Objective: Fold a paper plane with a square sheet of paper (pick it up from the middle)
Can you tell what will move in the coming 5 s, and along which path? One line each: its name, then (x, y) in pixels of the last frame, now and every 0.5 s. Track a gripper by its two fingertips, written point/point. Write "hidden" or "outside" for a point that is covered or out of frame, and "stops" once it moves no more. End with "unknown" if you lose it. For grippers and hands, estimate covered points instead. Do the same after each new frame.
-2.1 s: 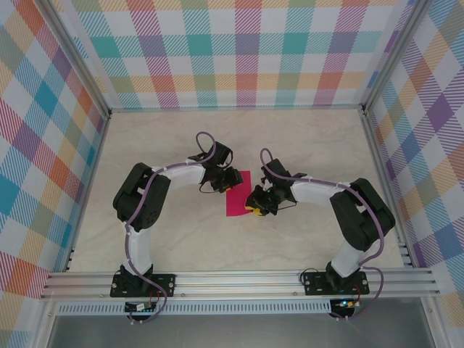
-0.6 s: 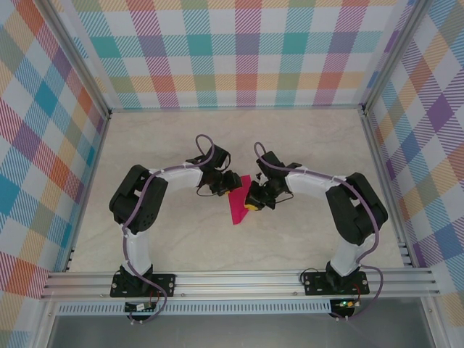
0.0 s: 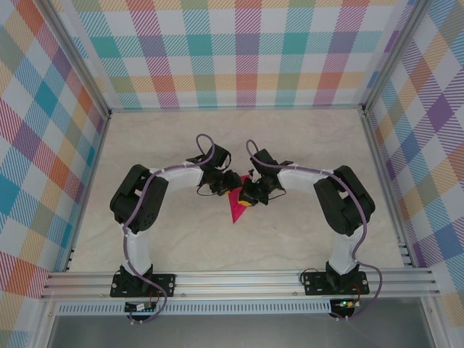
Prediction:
robot's left gripper: (232, 191)/(240, 187) (232, 191)/(240, 187) (226, 192)/(234, 188) (220, 201)/(227, 198) (220, 201)/(227, 197) (217, 200)/(224, 196) (215, 200)/(222, 196) (223, 199)/(228, 195) (229, 201)/(230, 200) stops

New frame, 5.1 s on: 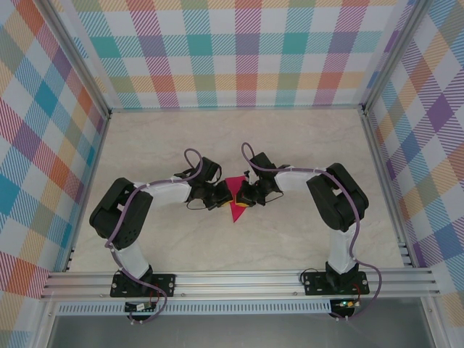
robot's right gripper: (237, 204)/(237, 204) (237, 204)/(237, 204) (237, 204)/(237, 204) (237, 203)/(237, 203) (242, 197)/(242, 197) (247, 203)/(247, 203) (247, 201)/(247, 201) (247, 197)/(247, 197) (251, 195)/(251, 195) (247, 193)/(247, 193) (255, 191)/(255, 191)

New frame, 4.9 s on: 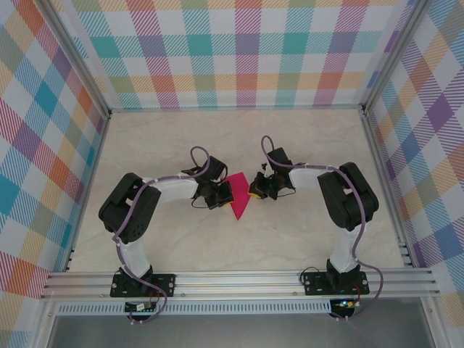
robot's right gripper: (250, 193)/(250, 193) (247, 194)/(247, 194) (238, 212)/(238, 213) (239, 216)/(239, 217) (240, 218)/(240, 218) (237, 220)/(237, 220) (238, 221)/(238, 221) (237, 209)/(237, 210) (239, 218)/(239, 218) (238, 202)/(238, 202) (244, 201)/(244, 201)

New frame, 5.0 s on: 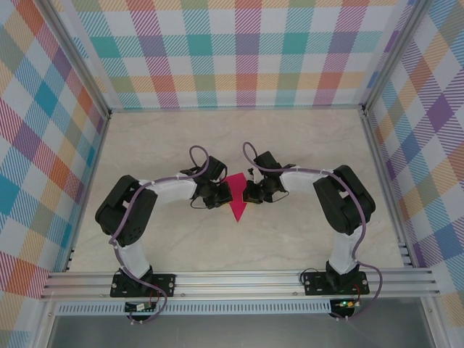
robot's left gripper: (229, 202)/(230, 201) (229, 213)/(232, 212) (235, 219)/(235, 219) (235, 219)/(235, 219) (235, 219)/(235, 219) (234, 220)/(234, 220) (234, 219)/(234, 219) (234, 219)/(234, 219) (239, 212)/(239, 212) (237, 217)/(237, 217) (233, 226)/(233, 226)
robot's right gripper: (244, 201)/(244, 201) (242, 206)/(242, 206) (242, 205)/(242, 205) (239, 210)/(239, 210) (240, 214)/(240, 214) (247, 203)/(247, 203) (250, 195)/(250, 195) (242, 207)/(242, 207) stops

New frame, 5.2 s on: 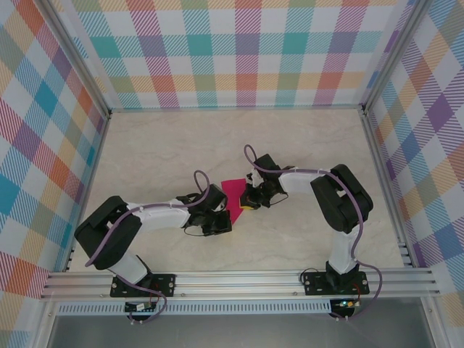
red paper sheet: (235, 199) (236, 198) (236, 198) (236, 198) (236, 198) (236, 198) (236, 198) (239, 187) (242, 180) (244, 184) (245, 189)
robot's left gripper: (229, 230)/(229, 230) (229, 217)/(230, 217) (231, 208)/(231, 207) (228, 209)/(228, 209) (228, 209)/(228, 209) (228, 209)/(228, 209) (228, 208)/(228, 208) (216, 202)/(225, 200) (201, 184)/(218, 180) (202, 189)/(226, 190) (212, 190)/(232, 197)
robot's right gripper: (241, 207)/(241, 207) (241, 194)/(244, 196) (248, 192)/(255, 196) (246, 197)/(253, 201) (244, 197)/(250, 201) (242, 198)/(247, 201) (240, 201)/(242, 203) (243, 192)/(243, 192) (243, 178)/(243, 178) (247, 189)/(247, 189) (246, 190)/(246, 190)

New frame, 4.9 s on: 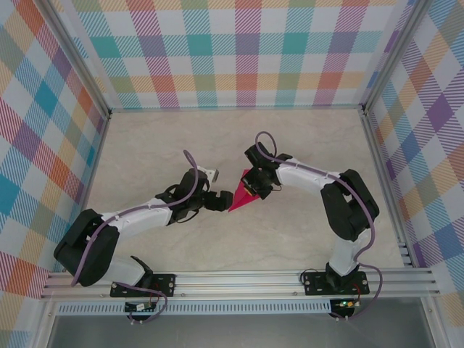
red paper sheet: (246, 189) (241, 189) (241, 189) (239, 192) stops
robot's left gripper: (209, 191)/(230, 196) (225, 195)/(235, 202) (230, 195)/(236, 201) (231, 197)/(234, 200) (233, 200)/(234, 201) (231, 201)/(232, 201) (231, 201)/(232, 201) (231, 202)/(232, 202) (228, 199)/(233, 200) (225, 193)/(232, 192) (235, 201)/(236, 201)
robot's right gripper: (248, 191)/(248, 191) (242, 189)/(242, 189) (243, 190)/(243, 190) (240, 191)/(240, 191) (238, 178)/(250, 190) (244, 184)/(253, 191) (241, 190)/(249, 196) (238, 190)/(245, 196) stops

